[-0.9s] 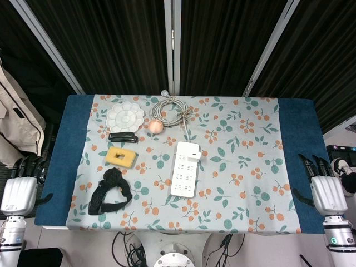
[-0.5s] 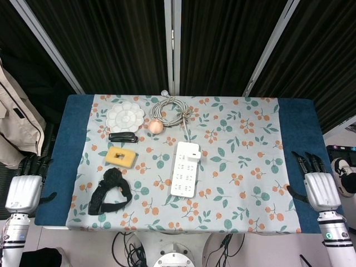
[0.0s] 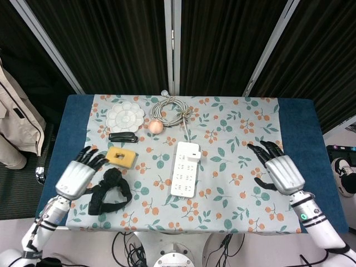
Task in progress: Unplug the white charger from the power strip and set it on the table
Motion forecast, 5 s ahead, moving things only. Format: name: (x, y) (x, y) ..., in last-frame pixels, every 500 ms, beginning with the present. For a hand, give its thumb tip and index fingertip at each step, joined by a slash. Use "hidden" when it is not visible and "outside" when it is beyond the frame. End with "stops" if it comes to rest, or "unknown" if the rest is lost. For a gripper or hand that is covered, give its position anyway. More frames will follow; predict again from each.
white charger: (194, 156) (194, 156) (194, 156) (194, 156) (194, 156) (195, 156) (197, 156) (202, 156) (221, 157) (226, 156) (226, 156)
left robot hand: (85, 192)/(108, 160) (137, 196)/(158, 175) (169, 199)/(188, 184) (170, 200)/(189, 185) (171, 199)/(190, 184) (172, 199)/(190, 184) (173, 199)/(190, 183) (171, 196)/(187, 179) (157, 181)/(171, 162) (95, 165)/(96, 141) (44, 181)/(34, 156)
right robot hand: (255, 178)/(248, 145) (220, 169)/(207, 142) (200, 165)/(183, 142) (195, 165)/(179, 146) (193, 163)/(183, 152) (193, 162)/(187, 154) (195, 162)/(189, 154) (200, 161)/(194, 154) (217, 162)/(214, 154) (228, 172)/(219, 141) (276, 174)/(283, 137)

